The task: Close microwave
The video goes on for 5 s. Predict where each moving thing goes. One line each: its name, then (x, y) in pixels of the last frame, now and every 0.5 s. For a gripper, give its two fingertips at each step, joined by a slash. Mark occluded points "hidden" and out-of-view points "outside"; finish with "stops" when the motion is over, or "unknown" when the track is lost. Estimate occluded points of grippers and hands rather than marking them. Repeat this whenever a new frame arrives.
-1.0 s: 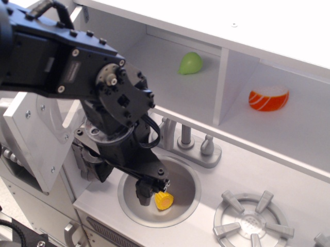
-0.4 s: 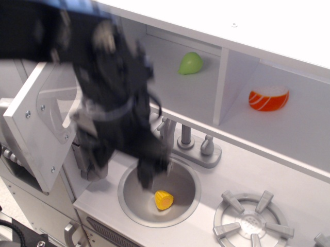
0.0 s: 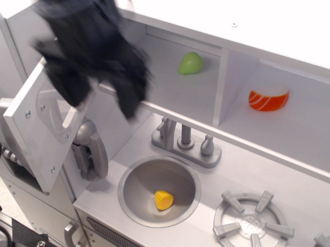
white microwave door with gray handle: (58, 98) (58, 98) (58, 98) (73, 98) (95, 96) (119, 90) (132, 85) (132, 85) (132, 85) (139, 81) (146, 77)
black two-finger gripper: (75, 106)/(129, 118) (13, 76)/(57, 84) (3, 73)/(48, 78) (49, 84)/(95, 89) (81, 92)/(129, 94) (111, 96)/(164, 97) (129, 113)/(188, 116) (90, 137)/(139, 145) (71, 135)/(112, 143) (89, 121)/(130, 128) (108, 107)/(148, 112)

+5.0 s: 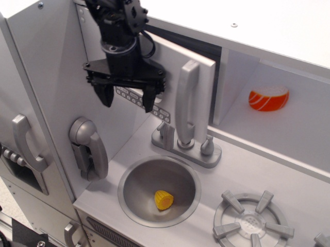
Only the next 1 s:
white microwave door with gray handle: (146, 77) (150, 72) (153, 69)
black two-finger gripper: (108, 107)/(148, 112) (116, 103)/(156, 108) (123, 100)/(161, 104)

